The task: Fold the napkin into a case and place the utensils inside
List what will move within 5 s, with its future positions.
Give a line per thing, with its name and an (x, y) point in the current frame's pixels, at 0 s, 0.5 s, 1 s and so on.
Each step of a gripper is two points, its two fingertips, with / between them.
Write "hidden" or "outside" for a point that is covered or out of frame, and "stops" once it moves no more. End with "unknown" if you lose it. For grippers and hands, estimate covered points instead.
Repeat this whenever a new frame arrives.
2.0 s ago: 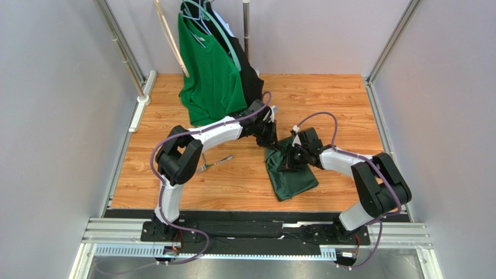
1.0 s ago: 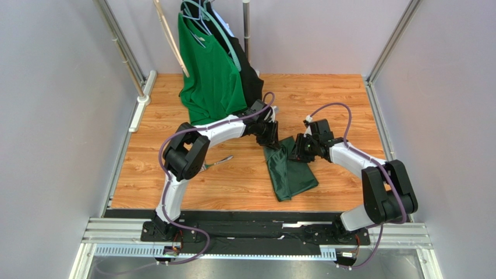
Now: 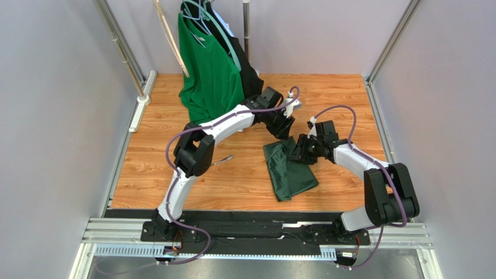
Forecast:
robot's left gripper: (283, 134)/(288, 140) (283, 144)/(286, 147) (282, 144)/(282, 144) (275, 140)/(275, 140) (270, 146)/(270, 146) (270, 145)/(270, 145) (266, 146)/(266, 146) (262, 141)/(262, 141) stops
robot's right gripper: (289, 159)/(295, 161) (290, 164)/(296, 166) (292, 167)/(295, 168) (292, 167)/(294, 168) (291, 165)/(293, 166) (283, 146)/(284, 146) (282, 146)/(283, 146) (283, 146)/(283, 146) (283, 146)/(283, 146) (285, 153)/(291, 155) (285, 180)/(290, 180)

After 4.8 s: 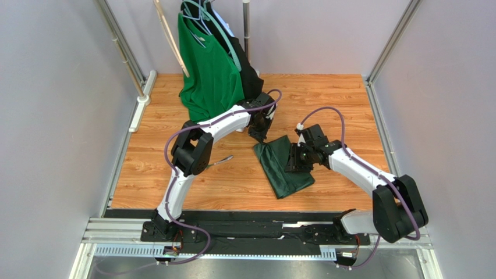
robot's left gripper: (262, 142)/(262, 142) (262, 142)/(262, 142) (262, 142)/(262, 142) (262, 143)/(262, 143) (255, 138)/(267, 142) (264, 140)/(264, 140) (263, 143)/(263, 143) (269, 144)/(269, 144) (273, 140)/(273, 140) (271, 130)/(271, 130) (264, 142)/(264, 142)
robot's right gripper: (286, 171)/(292, 171) (282, 186)/(286, 186) (285, 186)/(285, 186) (292, 183)/(292, 183) stops

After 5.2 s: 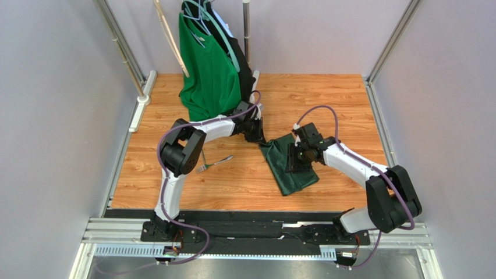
dark green napkin: (288, 164) (290, 165) (287, 163) (285, 161) (286, 160) (286, 158) (285, 156) (282, 156) (280, 156) (280, 158) (280, 160)
robot's right gripper: (286, 172)/(292, 172) (265, 158)/(265, 158) (276, 179)/(276, 179) (271, 170)/(271, 170) (270, 170)/(271, 170) (278, 183)/(278, 183) (282, 177)/(282, 177) (286, 181)/(286, 181) (286, 180)/(286, 180) (288, 166)/(289, 166) (287, 181)/(287, 181)

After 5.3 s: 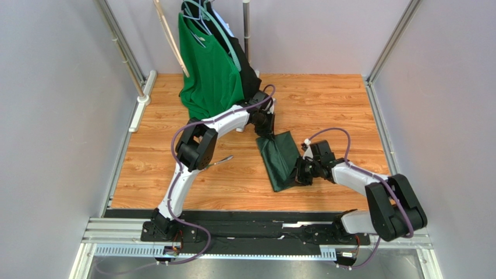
dark green napkin: (280, 161) (283, 162) (281, 164) (278, 165) (278, 165) (279, 165) (276, 168) (274, 169) stops
robot's left gripper: (272, 139)/(274, 139) (275, 143)/(286, 145) (281, 155)/(289, 158) (276, 157)/(285, 160) (274, 155)/(283, 158) (272, 157)/(281, 161) (272, 160)/(285, 163) (276, 156)/(290, 161) (276, 156)/(291, 163) (275, 161)/(289, 171) (281, 161)/(295, 172)
robot's right gripper: (285, 183)/(285, 183) (301, 164)/(310, 170) (298, 176)/(302, 178) (297, 146)/(306, 151) (289, 147)/(299, 149) (290, 148)/(294, 149) (289, 151)/(289, 151) (287, 152)/(287, 152) (287, 153)/(287, 153) (292, 153)/(292, 153) (289, 157)/(289, 157)

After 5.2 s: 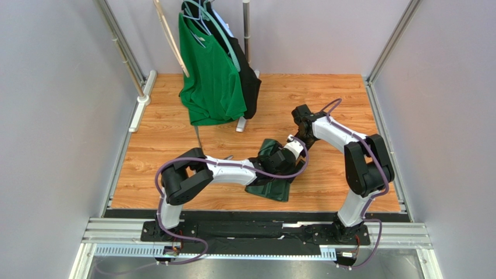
dark green napkin: (271, 172) (270, 171) (269, 171) (269, 173) (270, 175) (271, 177) (271, 178) (271, 177) (273, 178) (275, 180) (276, 181)
robot's left gripper: (280, 160)/(295, 171) (284, 164)/(287, 166) (285, 166)/(285, 166) (286, 169)/(286, 169) (286, 169)/(286, 169) (283, 170)/(289, 174) (276, 156)/(276, 156) (268, 164)/(268, 164) (274, 166)/(274, 166) (281, 167)/(281, 167) (275, 167)/(278, 168)
robot's right gripper: (289, 159)/(289, 159) (290, 160)/(290, 161) (294, 154)/(305, 166) (289, 155)/(297, 166) (284, 156)/(289, 167) (284, 158)/(286, 164) (283, 161)/(286, 166) (287, 165)/(289, 167) (287, 167)/(288, 168) (280, 163)/(280, 163) (285, 168)/(285, 168)

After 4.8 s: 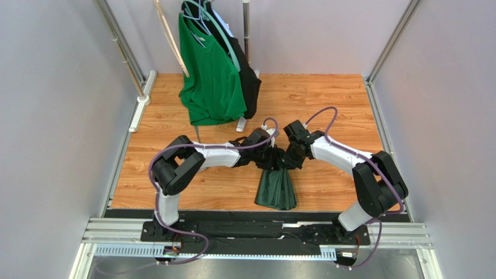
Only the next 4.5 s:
robot's left gripper: (278, 169)/(279, 169) (265, 162)/(265, 162) (268, 166)/(268, 166) (270, 166)/(270, 166) (256, 163)/(271, 166) (262, 169)/(277, 173) (265, 169)/(280, 172) (268, 172)/(271, 172) (266, 172)/(267, 172) (266, 171)/(267, 171)
robot's right gripper: (284, 167)/(284, 167) (286, 167)/(286, 167) (282, 164)/(282, 164) (279, 165)/(280, 165) (273, 162)/(279, 164) (267, 160)/(277, 165) (263, 159)/(273, 165) (266, 159)/(275, 164) (268, 152)/(282, 158) (273, 153)/(286, 159)

